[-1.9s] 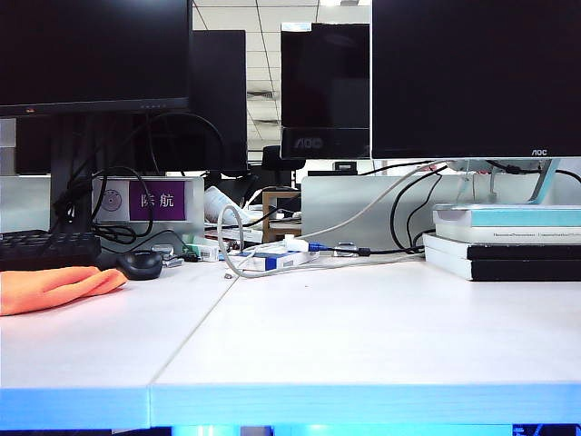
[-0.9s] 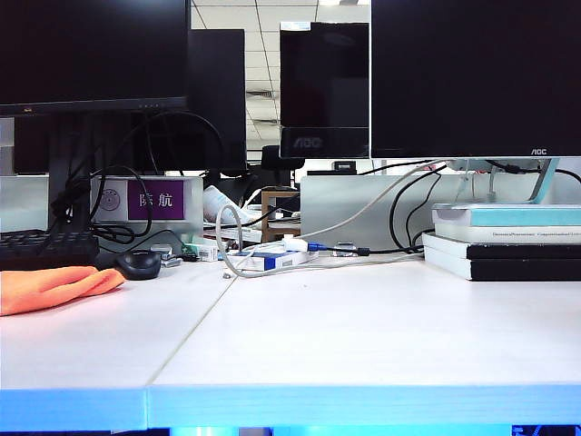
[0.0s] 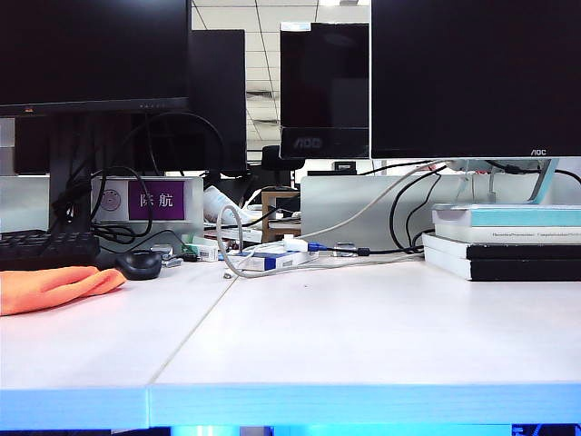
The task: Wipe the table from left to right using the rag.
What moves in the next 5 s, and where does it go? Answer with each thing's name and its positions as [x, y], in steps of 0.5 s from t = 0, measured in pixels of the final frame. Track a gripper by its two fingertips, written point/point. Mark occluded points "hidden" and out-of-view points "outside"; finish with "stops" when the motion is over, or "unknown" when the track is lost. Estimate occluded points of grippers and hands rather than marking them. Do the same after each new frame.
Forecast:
orange rag: [44, 289] [44, 289] [44, 289] [44, 289] [44, 288] [40, 283] [75, 287] [112, 291] [152, 295] [191, 296] [246, 292]
robot's left gripper: outside [3, 37]/[3, 37] [30, 105]/[30, 105] [11, 204]/[49, 205] [16, 256]/[53, 257] [34, 289]/[38, 289] [71, 305]/[73, 305] [130, 310]/[132, 310] [167, 312]/[169, 312] [197, 313]/[199, 313] [245, 307]/[247, 307]

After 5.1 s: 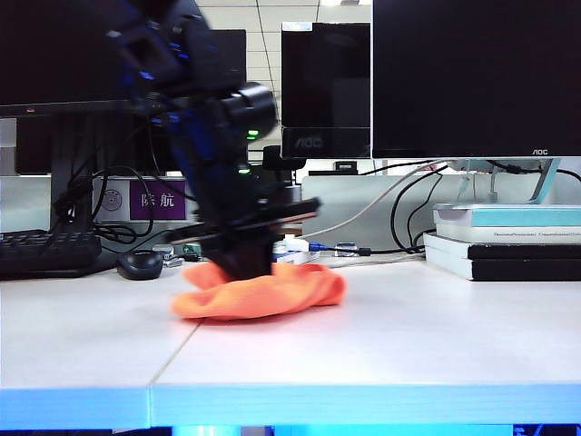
orange rag: [260, 291] [306, 291] [361, 293] [398, 295] [446, 296] [500, 297] [534, 297] [551, 296] [565, 297] [575, 300] [576, 300]
robot's left gripper: [262, 306]/[264, 306] [309, 307]/[311, 307] [364, 311]/[366, 311] [398, 315]/[400, 314] [444, 315]/[447, 315] [508, 320]/[511, 319] [548, 320]/[551, 319] [570, 319]/[572, 319] outside outside outside

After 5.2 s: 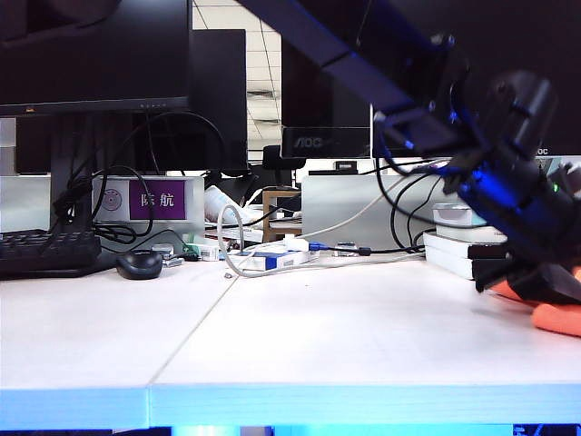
orange rag: [576, 301] [570, 293] [562, 277] [555, 253] [551, 243] [549, 246] [546, 250] stops
robot's left gripper: outside outside [579, 230]/outside [552, 171]/outside [552, 156]/outside [548, 163]/outside [540, 170]/outside [531, 176]/outside [537, 174]/outside stops
robot's right gripper: outside outside outside outside outside outside outside outside outside [562, 186]/outside [578, 205]/[578, 205]

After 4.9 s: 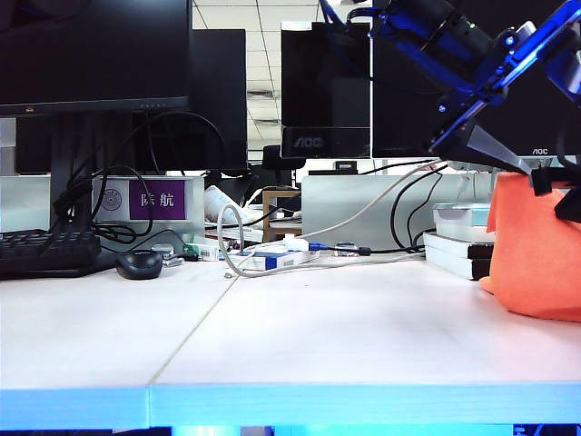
orange rag: [545, 252] [548, 274] [551, 293] stops
robot's left gripper: [537, 172]/outside [524, 147]/outside [538, 83]/[541, 80] outside outside outside outside outside outside outside outside
robot's right gripper: [577, 202]/[577, 202] [546, 204]/outside [574, 146]/[576, 146] outside outside stops

